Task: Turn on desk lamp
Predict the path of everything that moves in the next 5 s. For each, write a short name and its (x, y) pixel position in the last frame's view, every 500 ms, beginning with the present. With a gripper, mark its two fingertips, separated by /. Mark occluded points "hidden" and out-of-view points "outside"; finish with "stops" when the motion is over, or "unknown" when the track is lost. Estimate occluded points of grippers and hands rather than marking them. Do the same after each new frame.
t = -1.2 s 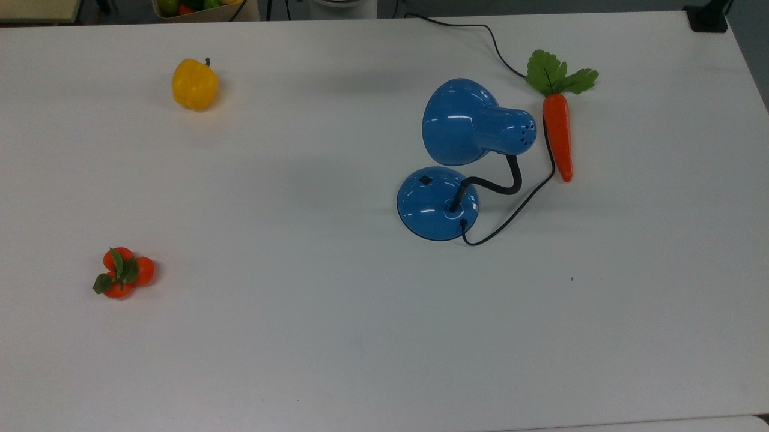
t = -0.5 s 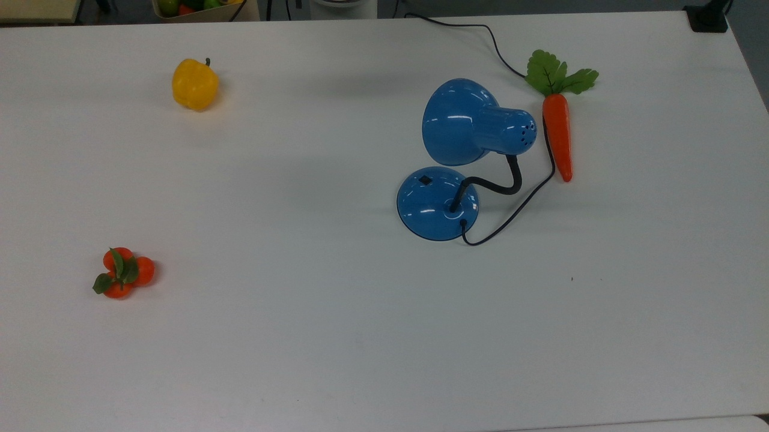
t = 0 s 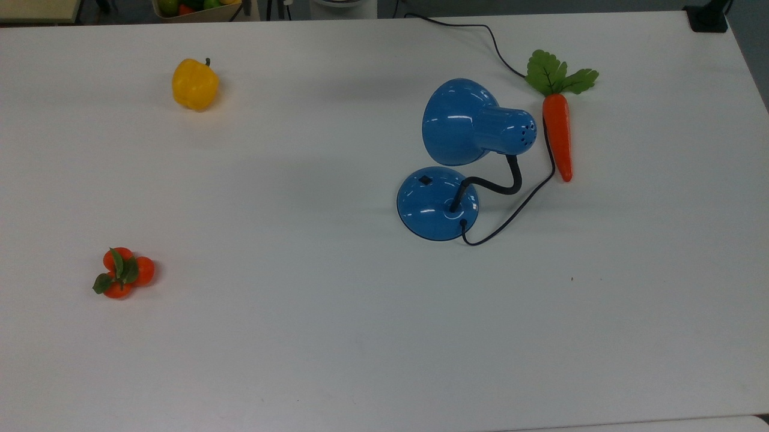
gripper: (249, 12)/(280, 15) (266, 21)/(267, 21) (299, 54)/(300, 54) (332, 93)/(333, 93) (368, 125)/(369, 124) (397, 155)/(398, 155) (424, 177)/(425, 177) (432, 181)/(432, 181) (429, 183)/(429, 183) (431, 187)/(431, 187) (425, 179)/(425, 178)

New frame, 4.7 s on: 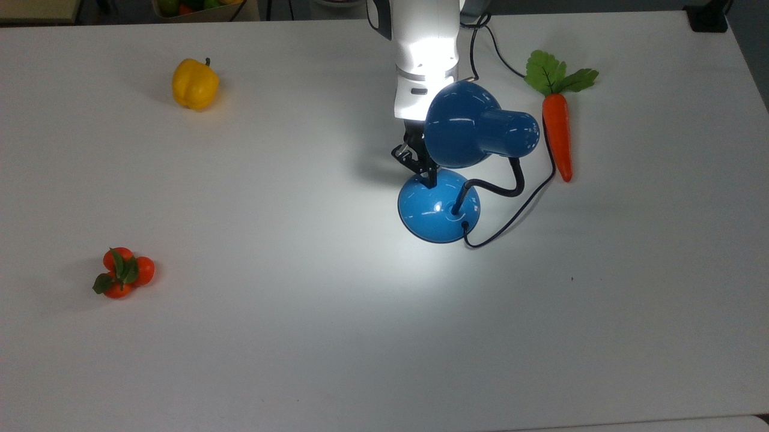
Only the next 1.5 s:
gripper: (431, 187)/(431, 187) (413, 165)/(414, 165) (337, 112)/(338, 112) (294, 46)/(294, 46)

